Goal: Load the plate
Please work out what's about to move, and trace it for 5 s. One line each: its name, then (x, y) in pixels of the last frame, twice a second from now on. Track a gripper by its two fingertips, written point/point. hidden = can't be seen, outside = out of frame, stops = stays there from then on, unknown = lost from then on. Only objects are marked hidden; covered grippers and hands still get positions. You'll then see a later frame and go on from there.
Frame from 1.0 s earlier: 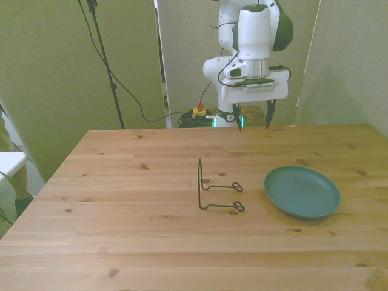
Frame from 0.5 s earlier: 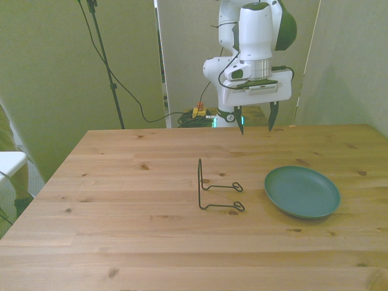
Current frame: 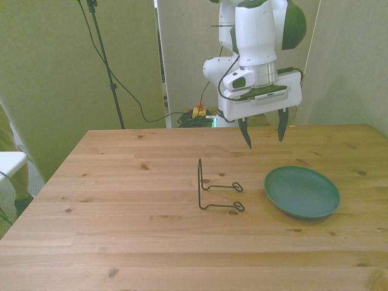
teal plate: (302, 192) (302, 192) (302, 192) (302, 192) (302, 192) (302, 192) (304, 191) (304, 184) (294, 160) (264, 149) (232, 142)
robot gripper: (251, 149)/(281, 142) (250, 172)/(281, 162) (255, 191)/(286, 180) (262, 201)/(292, 189) (266, 202)/(291, 191) (269, 200)/(282, 194) (270, 197)/(274, 195) (272, 188)/(275, 185) (264, 151)/(267, 148) (236, 127)/(240, 125) (209, 113)/(213, 112)

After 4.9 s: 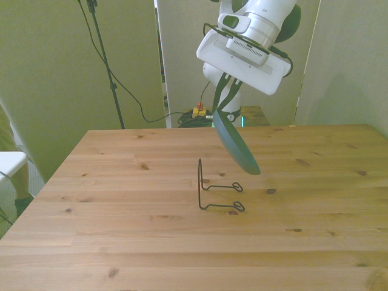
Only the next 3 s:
teal plate: (236, 142) (212, 140) (202, 152) (207, 164) (212, 172) stops
robot gripper: (213, 114)/(217, 113) (192, 109)/(196, 107) (182, 118)/(188, 117) (189, 131)/(194, 130) (195, 140)/(200, 139) (200, 134)/(208, 138) (207, 113)/(223, 127)

